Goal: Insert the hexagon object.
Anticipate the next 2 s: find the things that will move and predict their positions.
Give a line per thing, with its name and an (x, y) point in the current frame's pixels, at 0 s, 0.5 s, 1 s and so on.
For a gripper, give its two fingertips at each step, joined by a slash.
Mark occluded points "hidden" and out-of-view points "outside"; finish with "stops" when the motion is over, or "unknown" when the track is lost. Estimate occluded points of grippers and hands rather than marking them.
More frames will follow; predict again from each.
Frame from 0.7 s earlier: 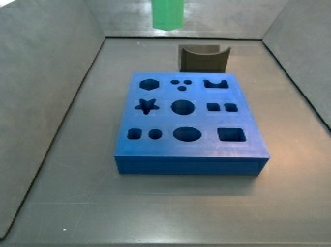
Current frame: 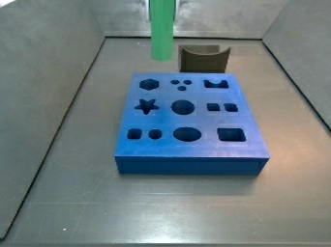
green hexagonal peg: (162, 28) (157, 46) (151, 62) (146, 62) (147, 77)
robot gripper: (148, 20)/(175, 20) (144, 41)/(169, 41) (139, 58)/(163, 58) (133, 59)/(158, 60) (136, 74)/(159, 74)

